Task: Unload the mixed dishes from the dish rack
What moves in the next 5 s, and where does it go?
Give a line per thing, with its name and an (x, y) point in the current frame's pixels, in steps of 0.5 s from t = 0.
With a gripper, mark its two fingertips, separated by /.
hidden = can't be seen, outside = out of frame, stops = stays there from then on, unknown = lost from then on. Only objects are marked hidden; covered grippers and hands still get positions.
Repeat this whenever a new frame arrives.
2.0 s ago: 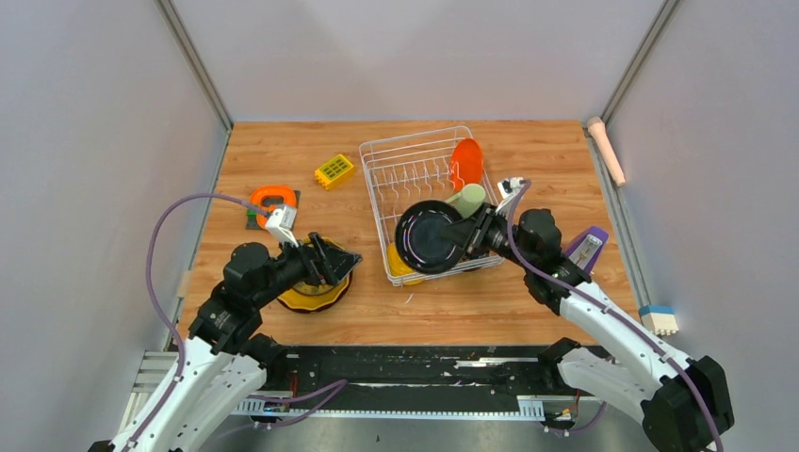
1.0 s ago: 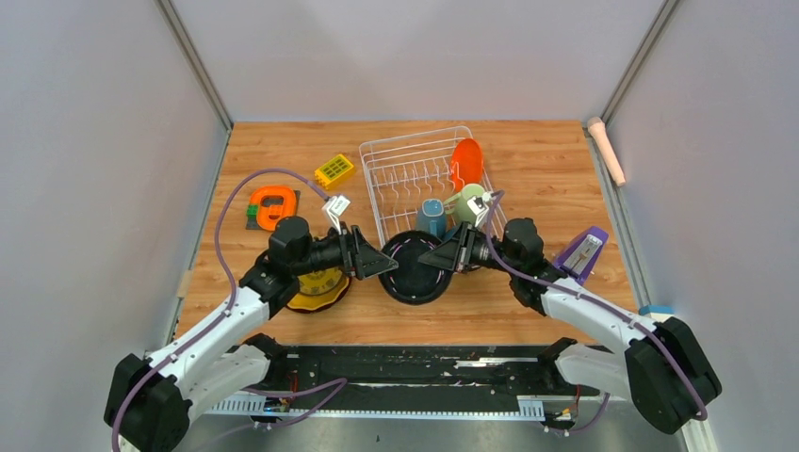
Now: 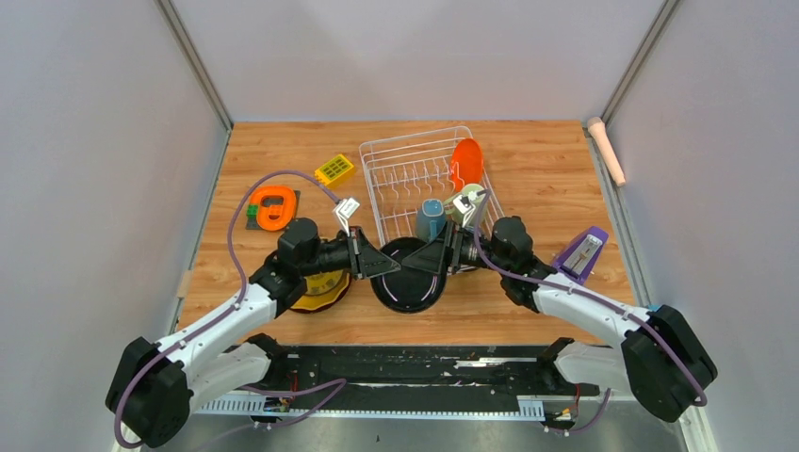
black plate: (408, 275) (400, 271) (371, 264) (317, 271) (309, 274) (312, 275) stops
robot's left gripper: (398, 264)/(399, 265) (388, 262)/(389, 262) (357, 259)/(358, 259) (302, 275)/(303, 274) (295, 280)/(296, 279) (297, 284)/(301, 279) (293, 294)/(310, 273) (287, 297)/(309, 270) (289, 268)/(318, 248) (327, 257)/(360, 255) (333, 255)/(364, 254)
robot's right gripper: (403, 259)/(412, 259) (419, 243)/(434, 246) (433, 240)/(450, 247) (435, 239)/(453, 245) (437, 238)/(455, 246) (437, 239)/(456, 247) (440, 238)/(458, 246) (440, 239)/(460, 248) (439, 241)/(460, 251) (450, 199)/(482, 208) (455, 161)/(491, 165)

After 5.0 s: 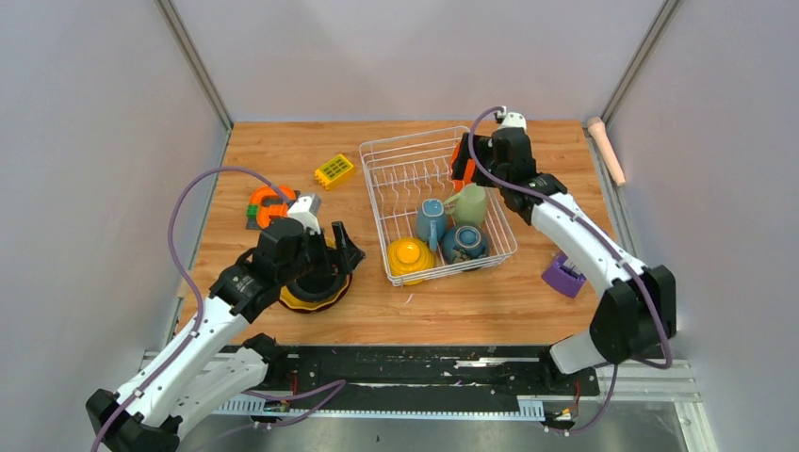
orange plate: (467, 166) (467, 166) (467, 166) (467, 166) (465, 166) (468, 159) (472, 151) (473, 151) (460, 176) (447, 208) (435, 241)
robot's right gripper: (456, 164)/(492, 169) (460, 150)/(492, 150) (465, 159)/(489, 157) (474, 159)/(482, 158) (478, 157)/(481, 157) (476, 155)/(478, 154) (485, 138)/(488, 137) (492, 140)/(496, 140) (482, 164)/(485, 164) (465, 217)/(467, 217) (455, 235)/(457, 236)

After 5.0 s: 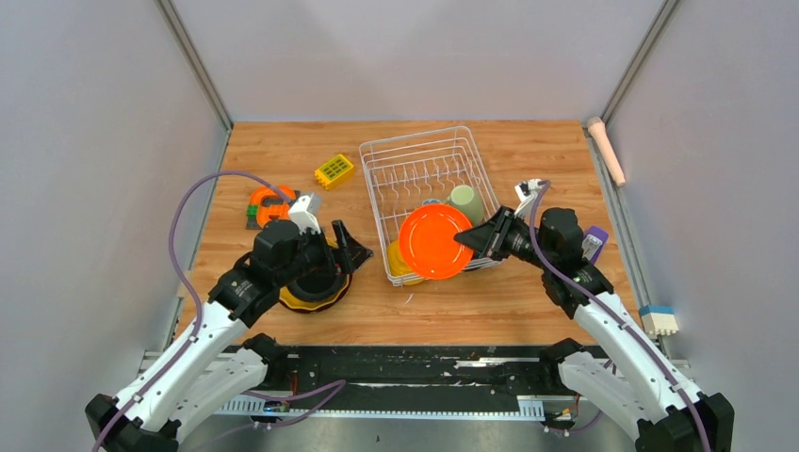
orange plate: (436, 241) (431, 241) (427, 236) (426, 236) (418, 247) (409, 250) (372, 246) (320, 255) (300, 267) (309, 273) (314, 272)
robot's left gripper: (344, 253)/(372, 252) (367, 253)/(391, 252) (375, 258)/(396, 255) (374, 258)/(394, 257) (395, 254)/(395, 254) (391, 253)/(391, 253) (369, 252)/(369, 252) (304, 265)/(304, 265) (289, 281)/(290, 281) (299, 288)/(304, 282) (292, 300)/(313, 272)
robot's right gripper: (455, 236)/(457, 236) (450, 237)/(451, 238) (447, 231)/(448, 231) (441, 233)/(443, 234) (430, 242)/(431, 243) (430, 239)/(446, 243) (443, 230)/(465, 238) (452, 231)/(477, 234) (454, 230)/(480, 234) stops

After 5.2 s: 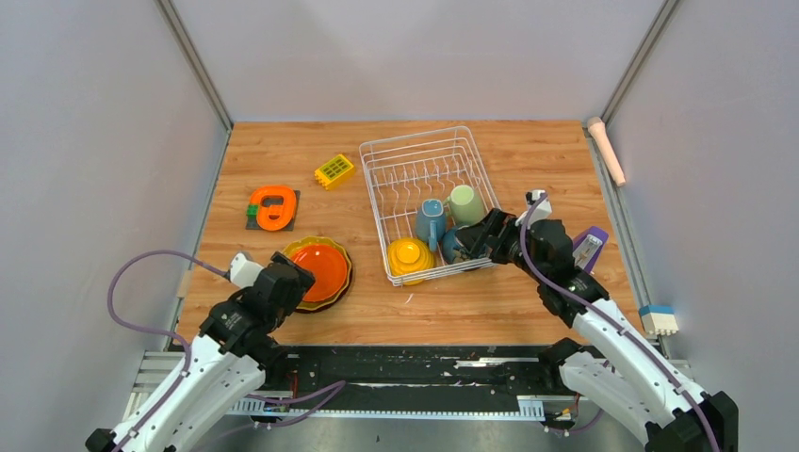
light blue flowered mug: (431, 221) (431, 221) (431, 221) (431, 221) (431, 221) (432, 221) (434, 220) (437, 221) (446, 230) (443, 225) (444, 224)
robot's left gripper: (288, 301)/(309, 273) (285, 277)/(313, 255) (323, 253)/(357, 245) (315, 255)/(349, 248) (315, 256)/(349, 248) (316, 256)/(350, 249) (316, 257)/(350, 250) (316, 257)/(350, 250) (325, 255)/(358, 250) (355, 246)/(379, 249) (391, 241)/(403, 247)
robot's right gripper: (456, 232)/(484, 238) (452, 235)/(480, 242) (433, 213)/(463, 221) (409, 206)/(445, 210) (413, 220)/(448, 220) (416, 223)/(447, 223) (416, 222)/(446, 222) (421, 214)/(453, 217) (427, 216)/(458, 222) (429, 220)/(450, 228) (436, 219)/(446, 228)

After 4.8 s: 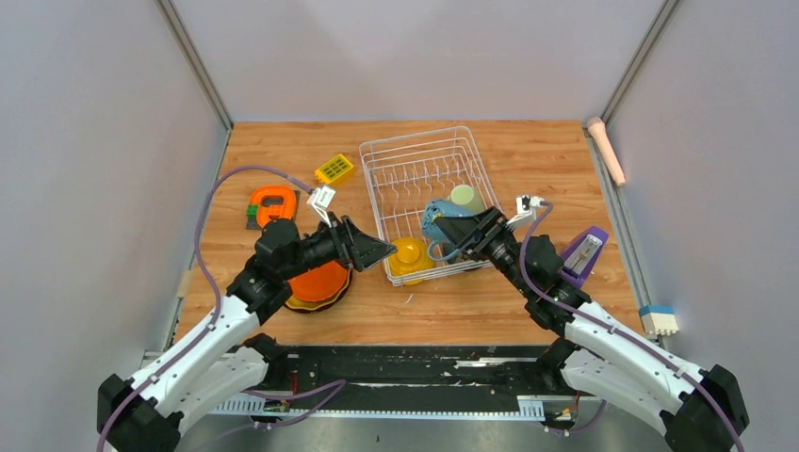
light blue flowered mug: (446, 224) (437, 224) (426, 224) (426, 217) (417, 226) (403, 223) (366, 214) hidden hidden hidden hidden
robot's left gripper: (380, 241)/(395, 247) (403, 240)/(411, 246) (421, 251)/(428, 253) (428, 247)/(428, 246) (414, 253)/(416, 253) (399, 248)/(401, 248) (355, 234)/(360, 233) (330, 221)/(335, 221) (311, 212)/(316, 210) (320, 212)/(324, 211) (309, 220)/(338, 211)
robot's right gripper: (437, 219)/(450, 227) (429, 214)/(435, 224) (416, 219)/(422, 229) (416, 211)/(419, 220) (416, 222)/(422, 235) (442, 226)/(453, 244) (461, 226)/(471, 245) (460, 231)/(475, 251) (464, 231)/(479, 250) stops

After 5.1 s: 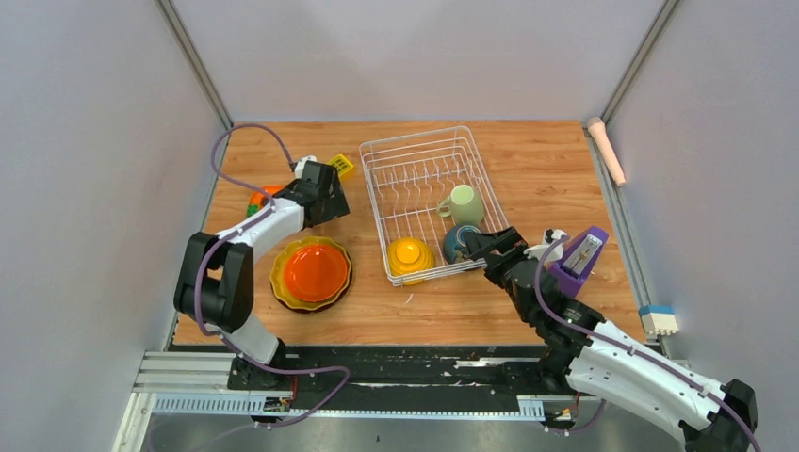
pale green mug: (463, 205) (463, 205) (463, 205) (463, 205) (463, 205) (463, 205) (464, 203) (460, 200) (441, 207) (428, 210) (421, 210)
robot's left gripper: (308, 221)/(339, 210) (301, 239)/(333, 227) (296, 247)/(328, 234) (299, 250)/(331, 237) (302, 248)/(333, 236) (303, 249)/(334, 236) (305, 250)/(336, 238) (309, 251)/(340, 239) (349, 241)/(370, 238) (388, 241)/(403, 238) (404, 235)/(413, 230)
robot's right gripper: (466, 234)/(486, 254) (458, 218)/(490, 234) (448, 190)/(483, 203) (445, 180)/(479, 195) (451, 195)/(483, 208) (456, 196)/(484, 207) (458, 197)/(486, 208) (459, 185)/(489, 200) (439, 199)/(463, 213) (420, 204)/(440, 212) (414, 208)/(434, 206)

